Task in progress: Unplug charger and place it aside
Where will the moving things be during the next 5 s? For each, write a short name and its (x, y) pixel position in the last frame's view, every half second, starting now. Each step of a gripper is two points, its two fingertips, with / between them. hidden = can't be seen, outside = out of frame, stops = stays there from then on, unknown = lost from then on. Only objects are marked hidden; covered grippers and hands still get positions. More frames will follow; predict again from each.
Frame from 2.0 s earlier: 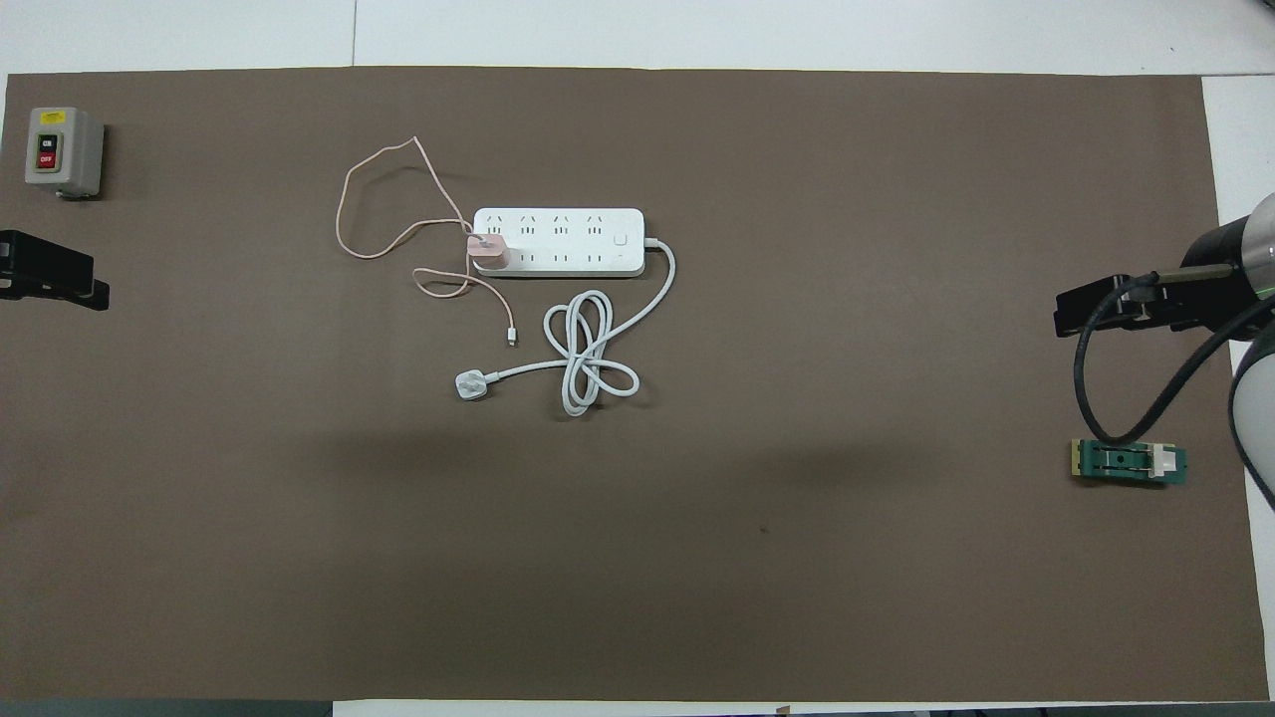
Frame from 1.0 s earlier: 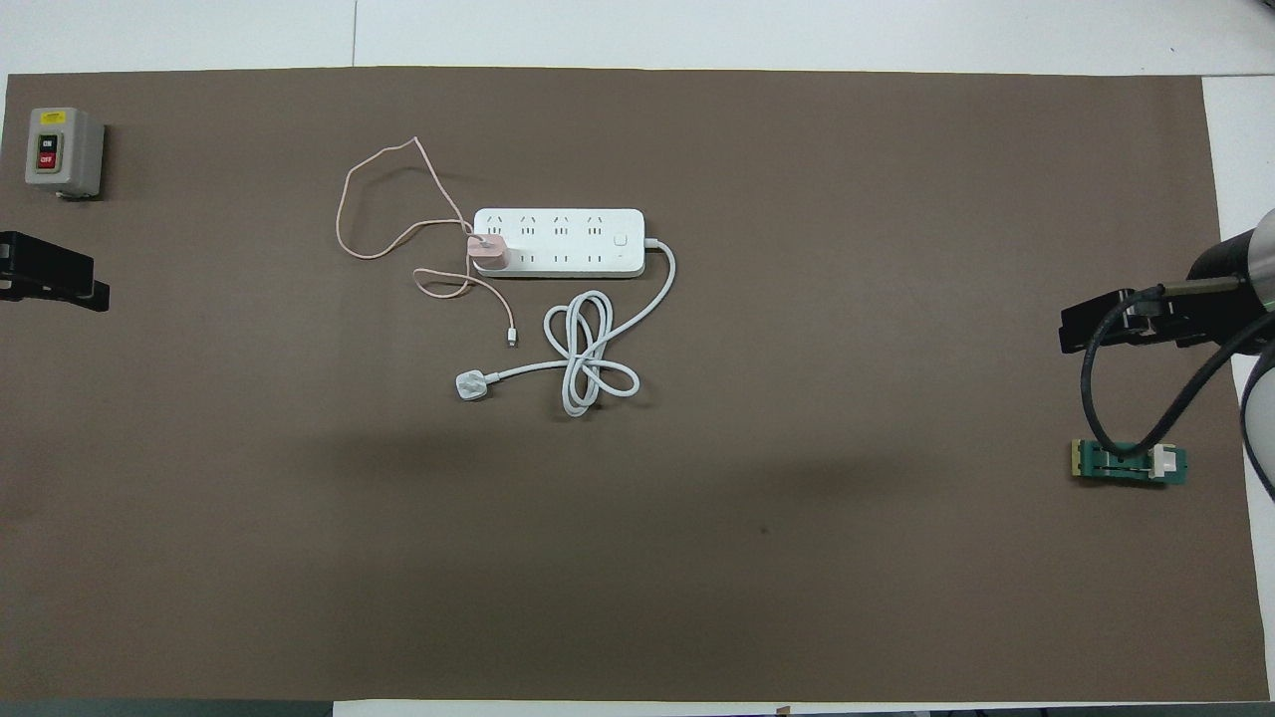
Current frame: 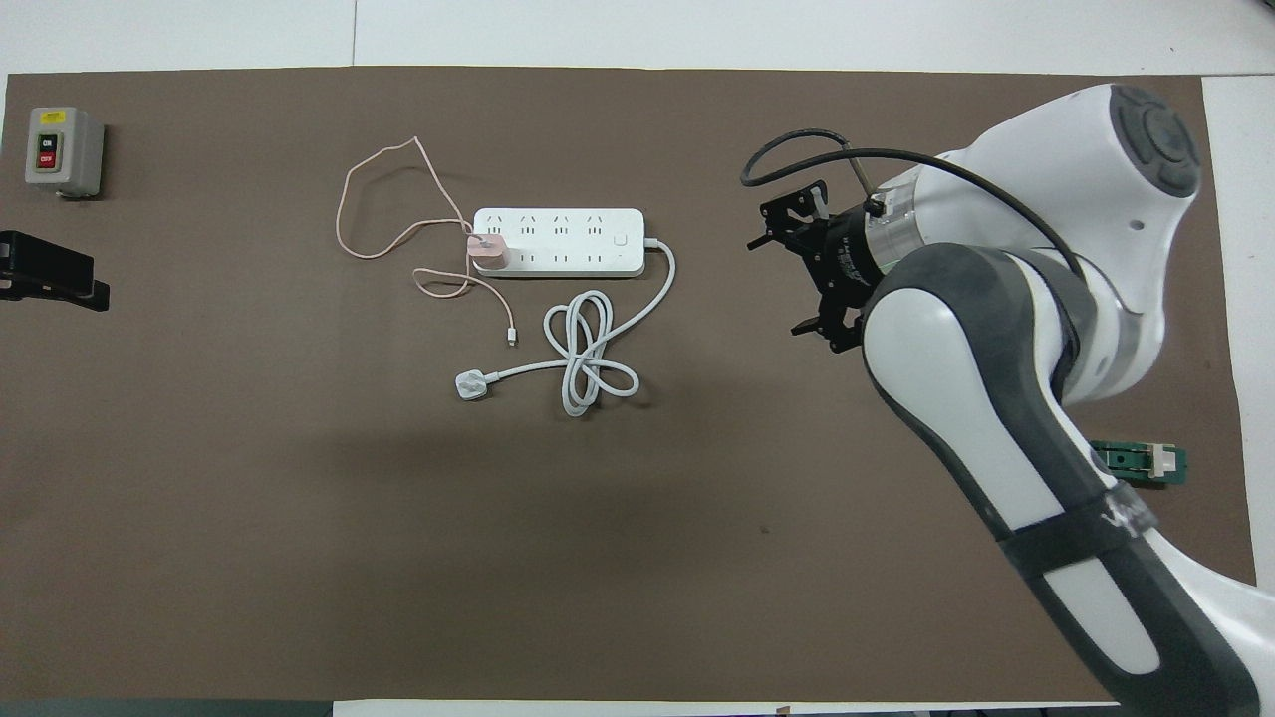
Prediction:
robot's left gripper: (100, 297)/outside (100, 297)/outside (100, 297)/outside (100, 297)/outside (100, 297)/outside (100, 297)/outside (100, 297)/outside (100, 297)/outside (100, 297)/outside (98, 292)/outside (227, 232)/(148, 296)
robot's right gripper: (798, 324)/(757, 247) (682, 281)/(671, 201) (640, 265)/(636, 193) (613, 266)/(606, 200) (604, 274)/(595, 209) stops

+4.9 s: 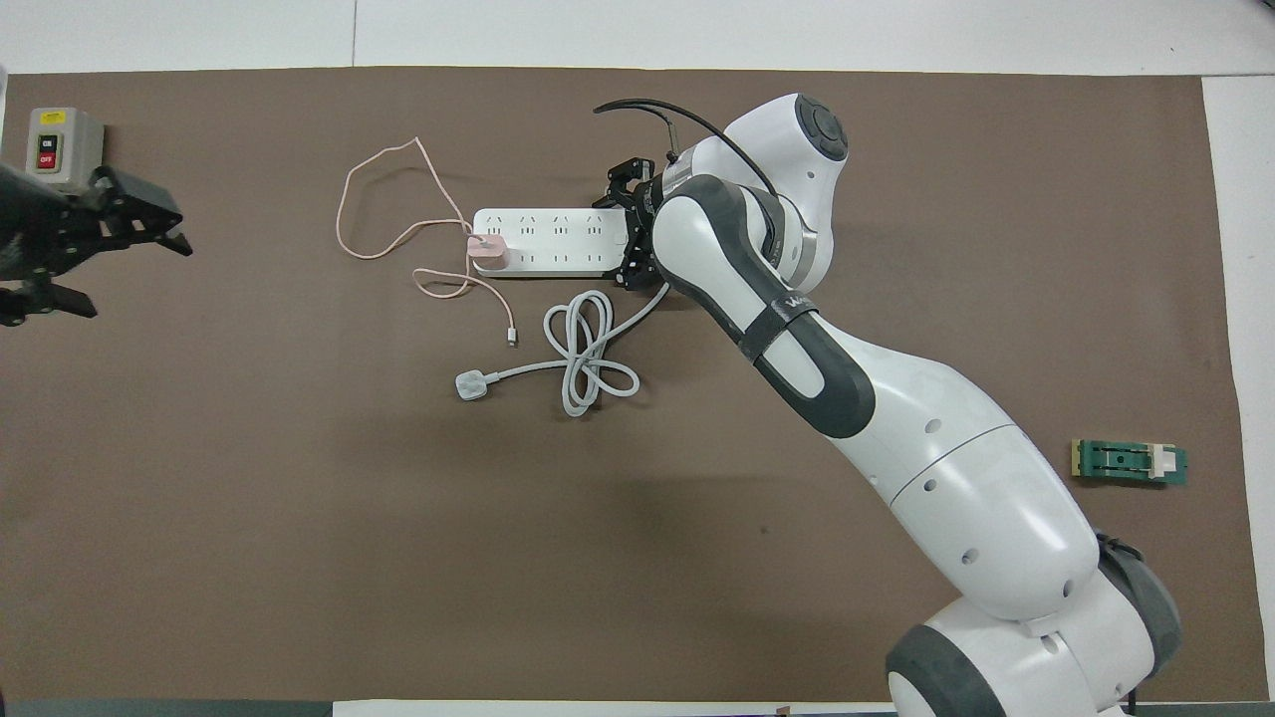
pink charger with cable: (486, 251) (486, 251) (486, 251) (486, 251) (486, 251) (465, 250) (287, 247) (171, 271) (197, 325) (193, 380) (193, 380)
robot's left gripper: (196, 242)/(108, 301) (343, 185)/(323, 262) (447, 196)/(441, 266) (483, 209)/(479, 278) (488, 237)/(486, 271) (485, 241)/(484, 262) (308, 228)/(302, 253) (130, 256)/(113, 279) (146, 298)/(123, 312) (150, 276)/(67, 316) (87, 337)/outside
robot's right gripper: (608, 273)/(598, 210) (608, 273)/(598, 210) (608, 273)/(598, 210) (608, 272)/(598, 210) (608, 272)/(598, 210) (608, 272)/(598, 210) (608, 272)/(598, 210) (606, 273)/(596, 209) (611, 269)/(601, 203) (705, 221)/(690, 144) (895, 223)/(836, 159)

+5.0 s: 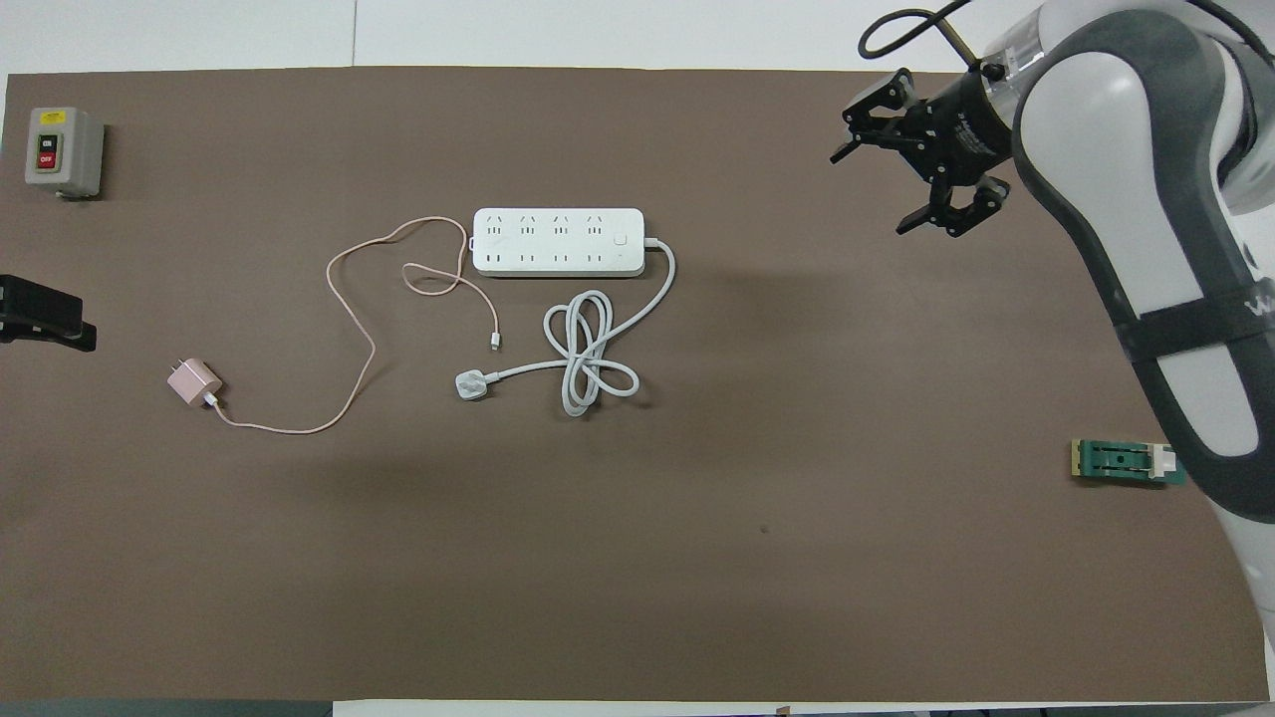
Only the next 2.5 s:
robot's left gripper: (87, 337)/outside (101, 340)/outside (123, 331)/(18, 335) (127, 324)/(21, 327) stops
robot's right gripper: (896, 223)/(837, 159) (1042, 226)/(951, 209) (1147, 263)/(1040, 275) (1168, 332)/(1057, 346) (1208, 328)/(1098, 333) (1210, 327)/(1098, 332)

